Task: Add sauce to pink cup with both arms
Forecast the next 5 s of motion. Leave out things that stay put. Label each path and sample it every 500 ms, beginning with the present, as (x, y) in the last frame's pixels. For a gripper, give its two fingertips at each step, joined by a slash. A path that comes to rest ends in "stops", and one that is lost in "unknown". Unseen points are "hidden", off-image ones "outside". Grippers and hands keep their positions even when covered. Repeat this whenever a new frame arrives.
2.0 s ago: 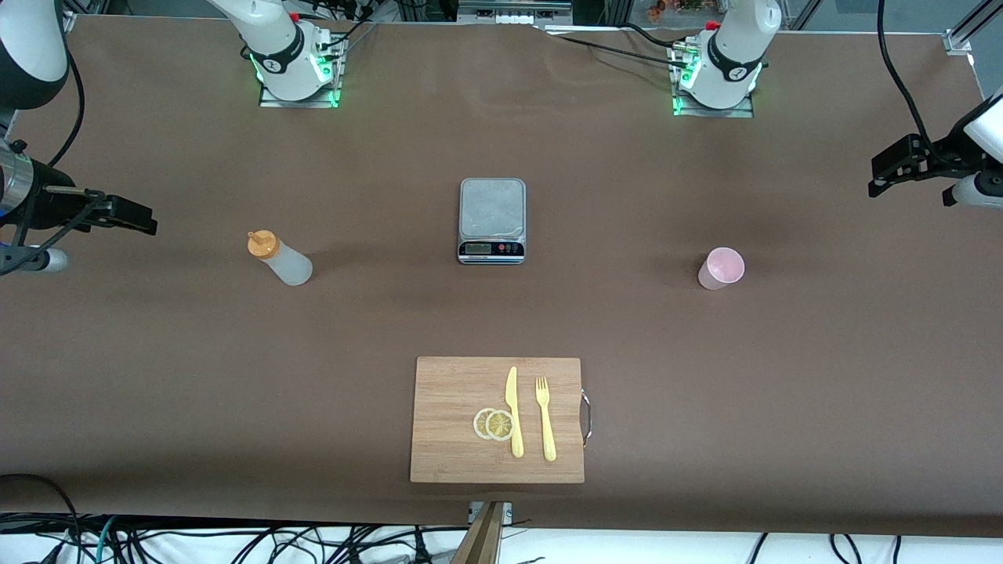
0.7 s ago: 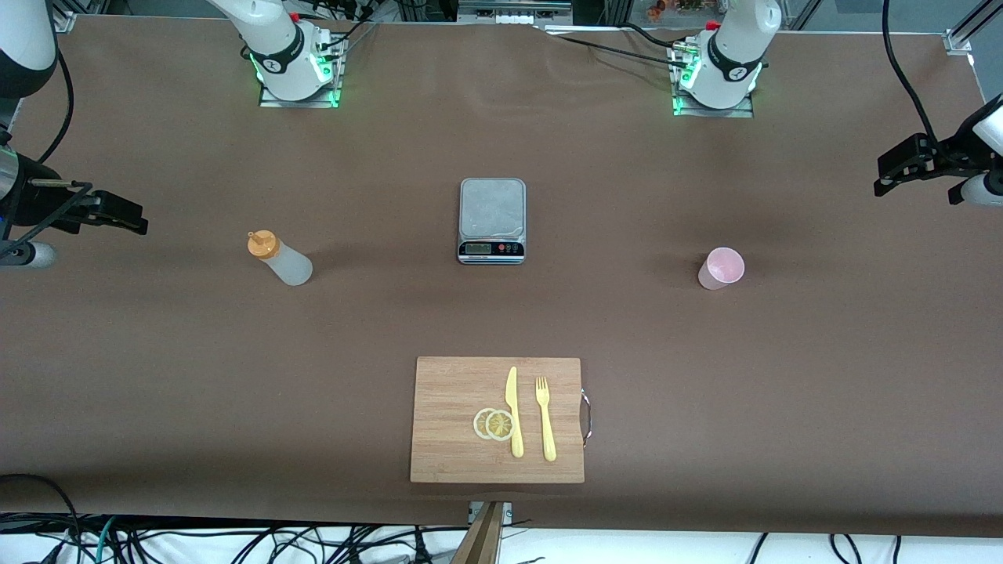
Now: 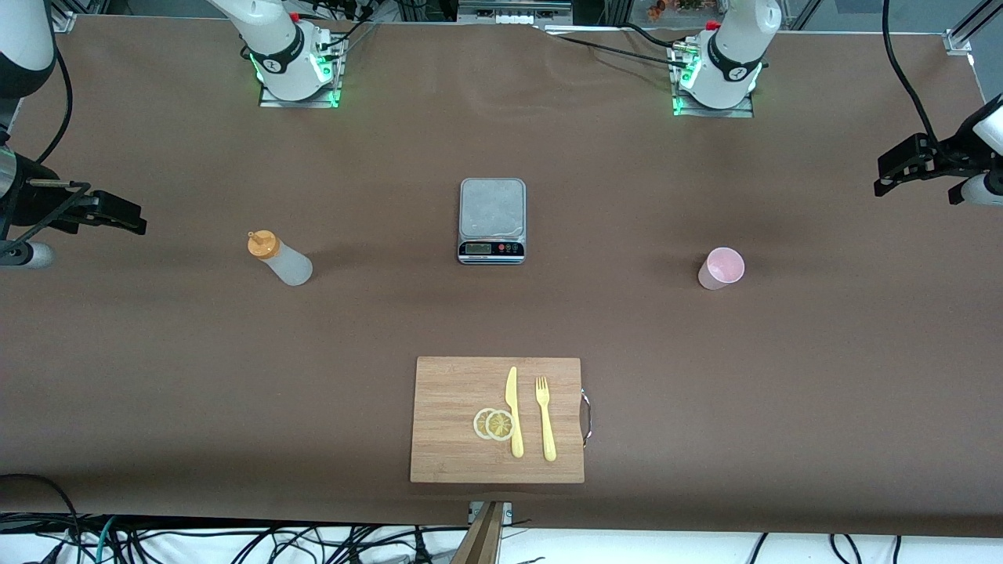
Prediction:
robot's left gripper: (880, 190)/(948, 196) (880, 190)/(948, 196) (880, 190)/(948, 196) (880, 192)/(948, 194) (880, 193)/(947, 192) (880, 193)/(947, 192) (880, 193)/(947, 192) (877, 195)/(943, 194) (868, 200)/(933, 199) (849, 211)/(910, 211) (812, 237)/(866, 238)

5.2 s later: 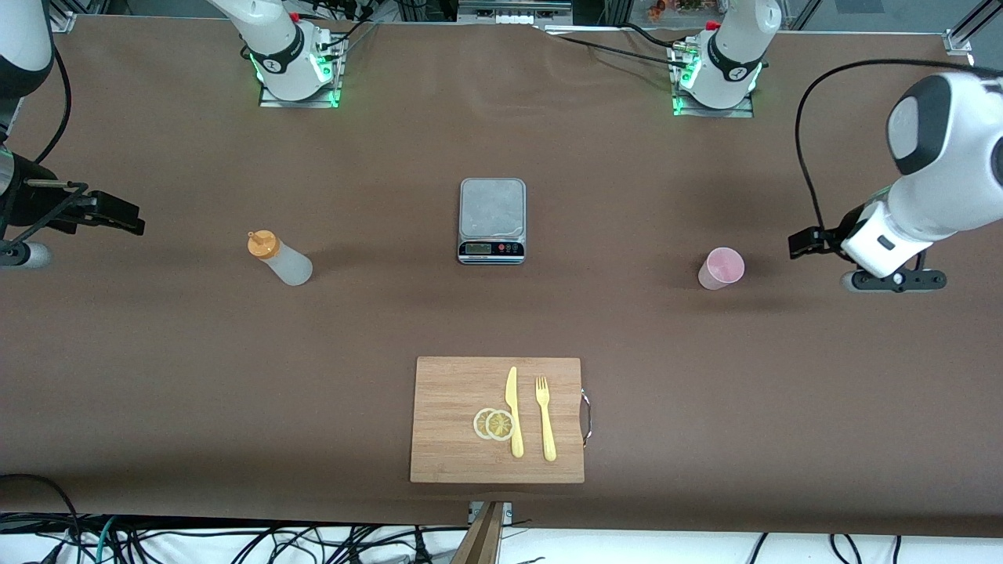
pink cup: (721, 268) (721, 268) (721, 268) (721, 268) (720, 269) (705, 267) (643, 244) (557, 210) (509, 194) (495, 200) (492, 201)
robot's left gripper: (794, 253)/(845, 252) (754, 279)/(798, 277) (732, 271)/(773, 270) (725, 267)/(763, 266) (730, 268)/(745, 268) (729, 271)/(731, 271) (663, 249)/(665, 249) (559, 199)/(561, 199) (512, 181)/(513, 180) (513, 196)/(515, 195) (507, 195)/(508, 194)
robot's right gripper: (77, 228)/(139, 229) (76, 228)/(138, 229) (75, 228)/(137, 229) (75, 228)/(137, 229) (75, 228)/(137, 229) (76, 229)/(138, 231) (86, 234)/(147, 235) (73, 241)/(133, 231) (77, 262)/(116, 233) (137, 278)/(151, 237) (198, 269)/(198, 225)

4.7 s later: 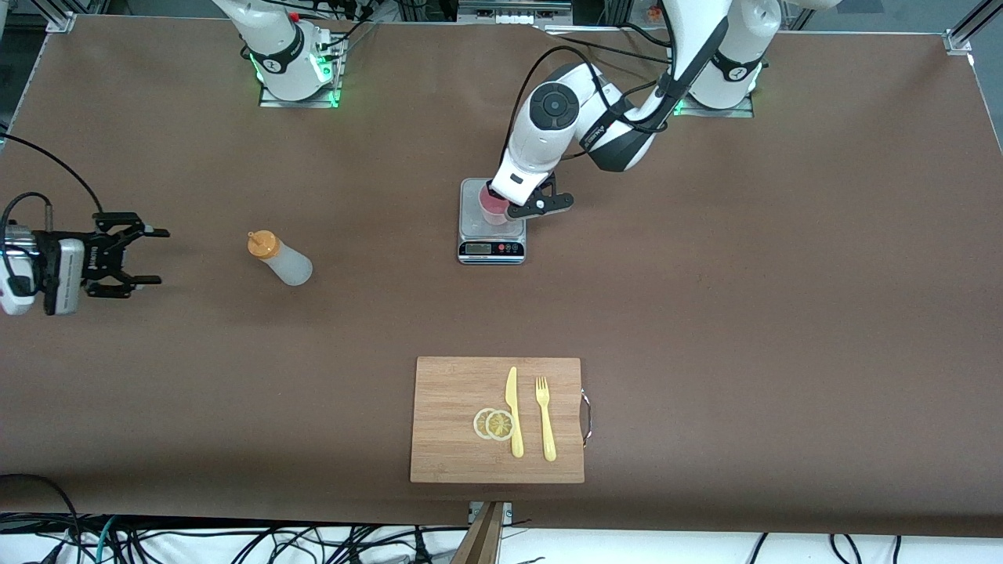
sauce bottle with orange cap: (282, 260) (282, 260) (282, 260) (282, 260) (282, 260) (282, 260) (282, 266) (281, 274) (285, 281) (313, 281) (342, 282)
robot's left gripper: (511, 198)/(513, 198) (506, 196)/(507, 196) (492, 203)/(518, 198) (546, 211)/(591, 201) (664, 204)/(716, 203) (789, 207)/(844, 212) (798, 208)/(855, 212) (803, 208)/(861, 213) (812, 210)/(871, 213) (817, 216)/(877, 216) (817, 218)/(876, 217)
robot's right gripper: (163, 277)/(170, 235) (213, 268)/(210, 224) (243, 270)/(238, 228) (248, 275)/(245, 233) (261, 276)/(259, 234) (275, 276)/(271, 235) (293, 272)/(288, 233) (307, 268)/(305, 251) (307, 286)/(306, 274) (331, 298)/(329, 288) (362, 295)/(361, 285)

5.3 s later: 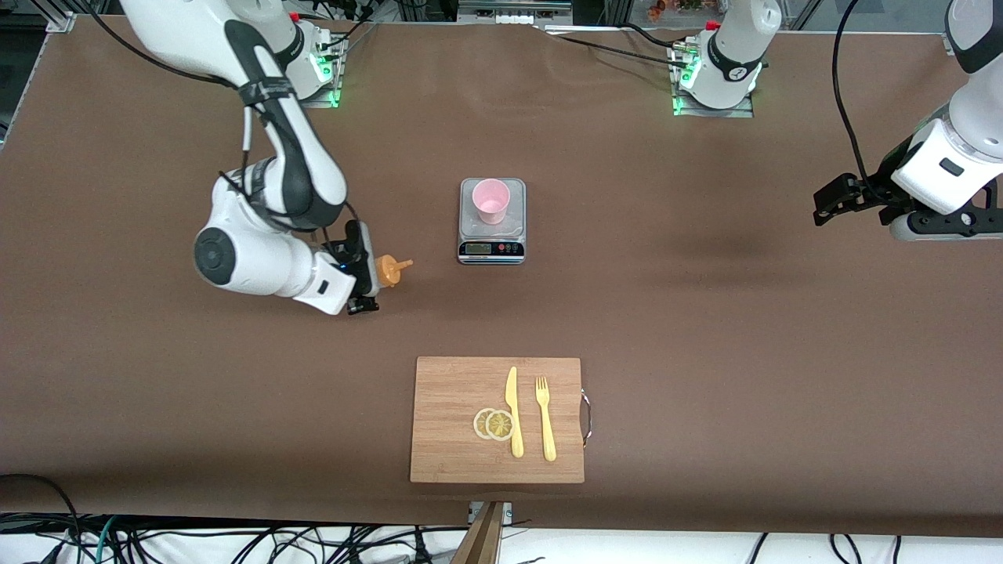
sauce bottle with orange cap: (359, 282) (384, 266) (409, 246) (422, 230) (420, 222) (420, 217) (423, 214) (427, 213) (428, 211) stops
robot's right gripper: (379, 287)/(377, 277) (406, 268)/(404, 258) (420, 257)/(418, 247) (436, 238)/(433, 229) (427, 231)/(424, 222) (424, 225)/(420, 216) (428, 225)/(425, 216) (432, 225)/(429, 216) (431, 225)/(428, 216) (428, 222)/(425, 212) (429, 216)/(426, 206)

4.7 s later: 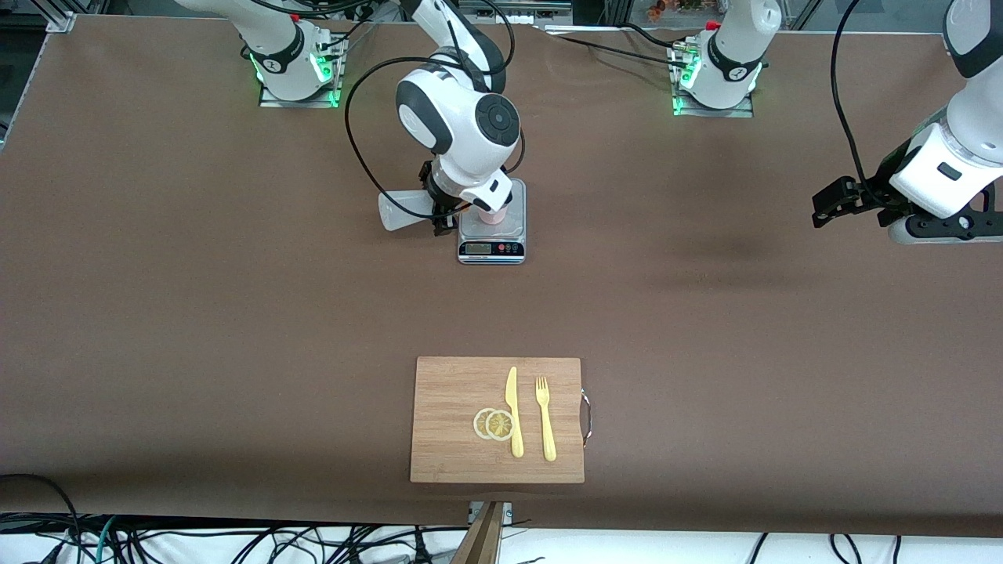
sauce bottle with orange cap: (428, 205) (429, 202) (428, 201) (428, 204) (428, 210) (421, 222) (403, 240) (377, 267) (345, 288) (311, 287) (284, 275)
robot's right gripper: (428, 218)/(425, 209) (429, 215)/(426, 206) (426, 214)/(424, 204) (426, 216)/(424, 207) (429, 220)/(426, 211) (429, 230)/(426, 221) (419, 245)/(415, 236) (400, 268)/(396, 258) (369, 291)/(366, 281) (346, 287)/(343, 277) (311, 271)/(309, 262)

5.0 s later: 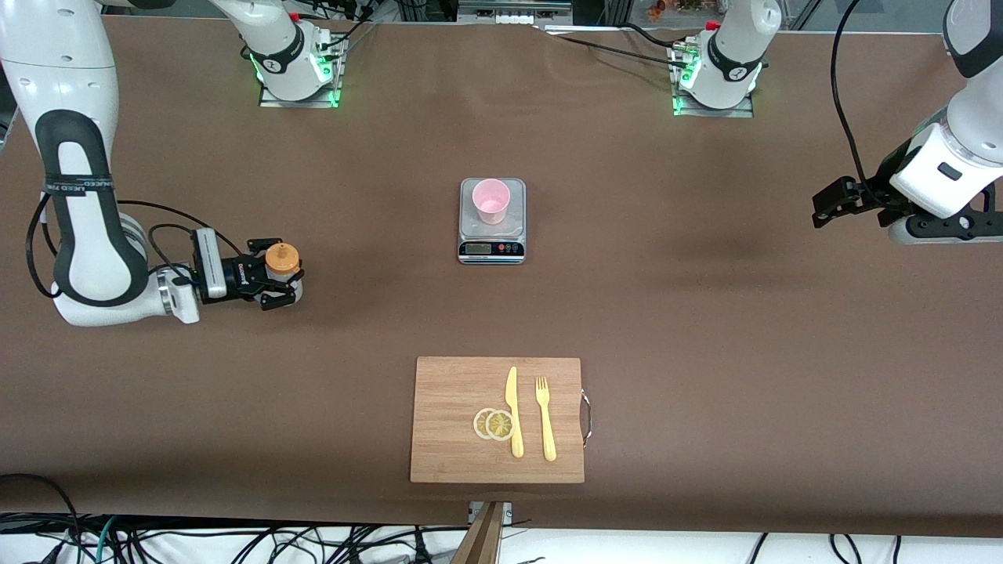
robot's right gripper: (311, 270)/(308, 261) (306, 256)/(304, 247) (313, 251)/(311, 243) (313, 251)/(311, 243) (314, 253)/(313, 242) (307, 270)/(302, 232) (270, 278)/(267, 239) (229, 295)/(224, 252) (205, 316)/(201, 270) (183, 305)/(190, 263) (157, 267)/(189, 237)

